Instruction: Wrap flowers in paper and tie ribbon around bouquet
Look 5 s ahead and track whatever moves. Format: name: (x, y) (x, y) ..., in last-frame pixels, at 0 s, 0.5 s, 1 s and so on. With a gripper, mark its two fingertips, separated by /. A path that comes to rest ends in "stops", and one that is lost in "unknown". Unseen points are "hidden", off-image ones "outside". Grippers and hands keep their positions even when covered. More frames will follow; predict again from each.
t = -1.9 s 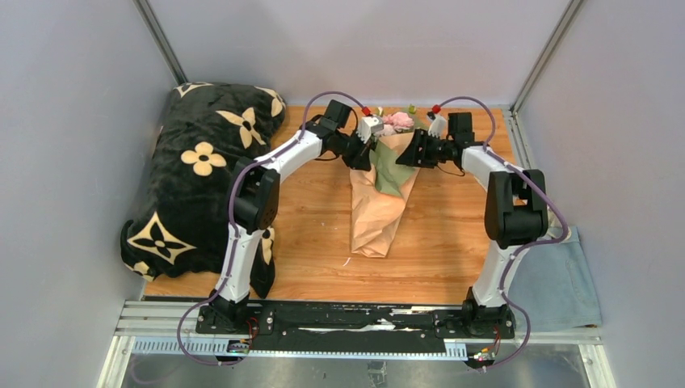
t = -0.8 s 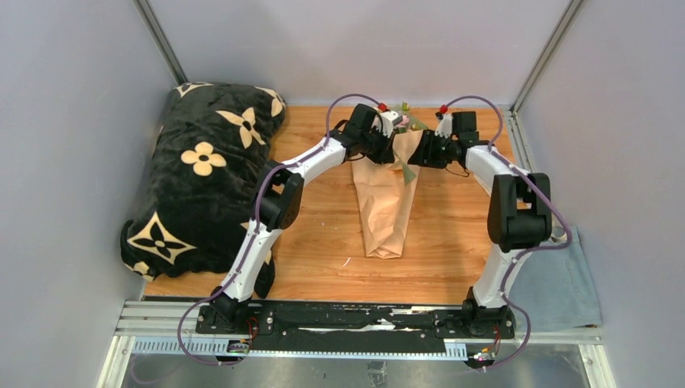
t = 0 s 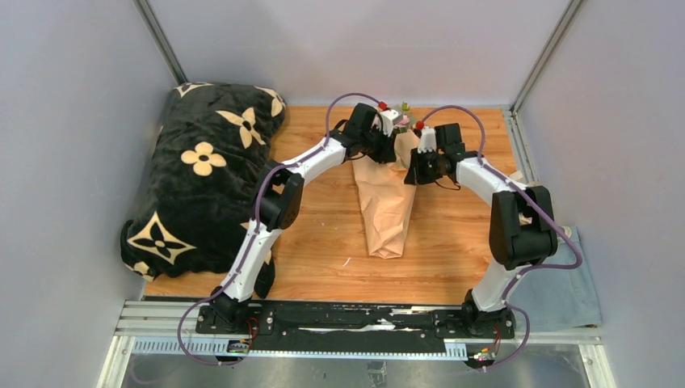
robot's left gripper: (394, 158)/(397, 160) (386, 141)/(395, 157) (400, 210)/(401, 225) (404, 214)/(400, 231) (404, 212)/(398, 232) (399, 222)/(394, 243) (400, 267)/(398, 275) (380, 213)/(380, 214) (372, 250)/(372, 250) (369, 269)/(369, 270) (365, 189)/(365, 189)
robot's right gripper: (405, 181)/(405, 181) (413, 186)/(413, 186) (410, 185)/(410, 185) (426, 170)/(429, 171) (438, 166)/(443, 167) (396, 192)/(396, 192) stops

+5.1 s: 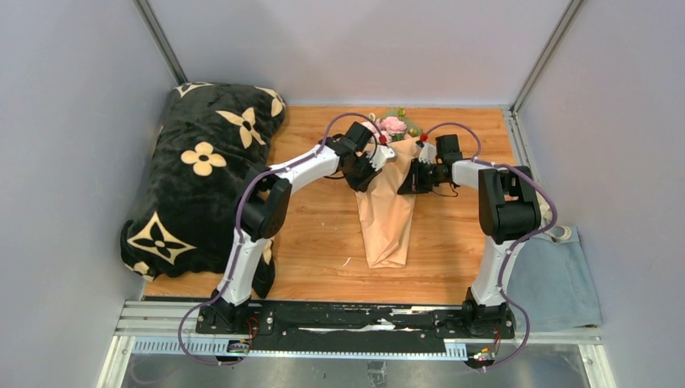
cream ribbon: (532, 210) (532, 210) (532, 210) (532, 210) (532, 210) (532, 210) (531, 210) (517, 212) (514, 216) stops
robot's left gripper: (365, 190)/(365, 190) (343, 150)/(343, 150) (368, 185)/(369, 186) (389, 235)/(389, 240) (390, 237)/(390, 243) (390, 238)/(391, 243) (390, 238)/(391, 243) (390, 238)/(391, 243) (391, 238)/(391, 244) (391, 238)/(391, 244) (392, 231)/(391, 245)
robot's right gripper: (399, 192)/(399, 192) (400, 190)/(400, 190) (400, 189)/(400, 189) (407, 182)/(407, 182) (478, 162)/(494, 165) (490, 192)/(509, 195) (491, 201)/(499, 203) (432, 200)/(432, 200) (422, 200)/(443, 202) (393, 203)/(408, 210) (389, 192)/(389, 192)

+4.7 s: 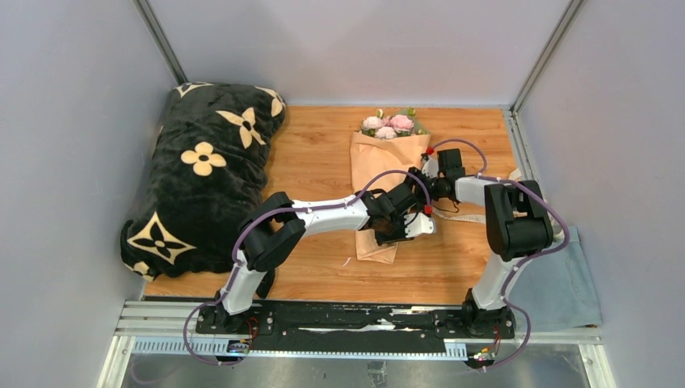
flower bouquet in peach paper: (387, 176) (384, 168) (380, 159) (380, 158) (381, 158) (381, 159) (381, 159) (380, 163) (378, 177) (372, 187) (357, 189)
cream ribbon: (514, 217) (515, 217) (516, 217) (516, 218) (516, 218) (504, 223) (482, 232) (458, 235) (431, 225) (414, 218) (420, 221)
robot's left gripper: (391, 238)/(391, 244) (408, 217)/(403, 238) (436, 203)/(427, 223) (441, 201)/(435, 212) (436, 208)/(436, 208) (426, 218)/(426, 218) (394, 260)/(394, 260) (321, 237)/(321, 237) (311, 152)/(311, 152) (269, 106)/(269, 106) (323, 142)/(323, 142)
robot's right gripper: (391, 202)/(399, 206) (387, 183)/(387, 183) (393, 180)/(393, 180) (399, 179)/(399, 179) (401, 179)/(401, 179) (403, 181)/(403, 181) (401, 181)/(401, 181) (399, 171)/(399, 171) (394, 200)/(394, 200) (384, 214)/(384, 214) (367, 218)/(367, 218)

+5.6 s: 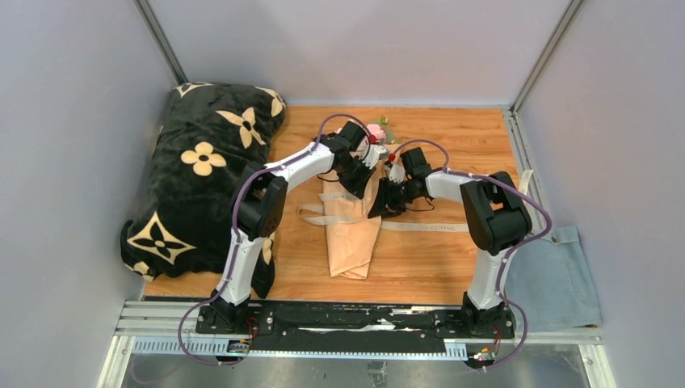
cream ribbon: (412, 223) (412, 223) (412, 223) (408, 222) (390, 215) (370, 207) (367, 204) (373, 204) stops
robot's left gripper: (363, 197)/(363, 197) (367, 196)/(367, 196) (368, 195)/(368, 195) (366, 195)/(366, 195) (364, 186)/(364, 186) (353, 174)/(353, 174) (336, 162)/(336, 162) (377, 140)/(377, 140) (362, 134)/(370, 151) (344, 130)/(345, 159) (346, 198)/(335, 209)
robot's right gripper: (369, 216)/(373, 218) (462, 179)/(479, 186) (520, 200)/(539, 211) (522, 196)/(524, 198) (490, 172)/(490, 172) (372, 164)/(372, 164) (346, 170)/(346, 170) (340, 179)/(342, 179) (351, 179)/(352, 179) stops

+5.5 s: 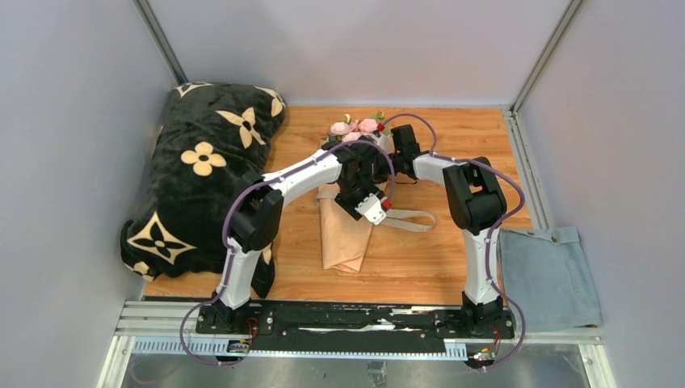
cream ribbon: (374, 206) (369, 200) (365, 196) stops
robot's left gripper: (367, 200)/(354, 212) (359, 200)/(359, 200) (349, 170)/(349, 170) (337, 163)/(337, 163) (341, 167)/(341, 167) (351, 162)/(351, 162) (353, 169)/(353, 169) (355, 175)/(355, 175) stops
robot's right gripper: (352, 182)/(353, 183) (352, 182)/(353, 182) (358, 189)/(359, 190) (359, 192)/(361, 192) (367, 172)/(368, 172) (386, 157)/(389, 157) (363, 193)/(372, 190) (361, 186)/(370, 184) (352, 196)/(361, 197) (352, 195)/(364, 197) (354, 190)/(360, 192)

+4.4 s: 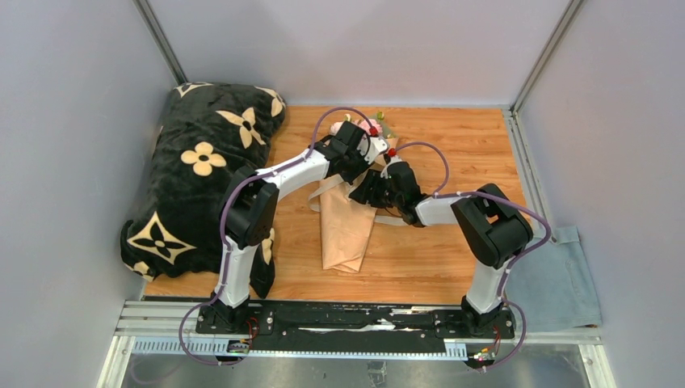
flower bouquet in peach paper: (354, 187) (354, 187) (354, 187) (354, 187) (354, 187) (354, 187) (354, 187) (354, 187) (355, 187) (365, 180) (376, 174)
cream ribbon: (361, 196) (361, 196) (361, 196) (361, 195) (361, 194) (361, 194) (357, 193) (348, 189) (344, 193) (361, 192) (379, 191)
robot's left gripper: (357, 176)/(357, 176) (357, 176)/(357, 176) (355, 172)/(361, 180) (341, 151)/(348, 167) (335, 161)/(343, 171) (341, 159)/(348, 167) (345, 164)/(345, 164) (283, 151)/(283, 151) (257, 166)/(257, 166) (251, 167)/(251, 167) (235, 169)/(235, 169)
robot's right gripper: (350, 195)/(361, 197) (351, 189)/(361, 192) (362, 195)/(362, 195) (365, 194)/(365, 194) (365, 195)/(365, 195) (365, 195)/(365, 195) (364, 197)/(364, 197) (387, 208)/(387, 208) (405, 201)/(405, 201) (443, 190)/(443, 190) (480, 194)/(480, 194)

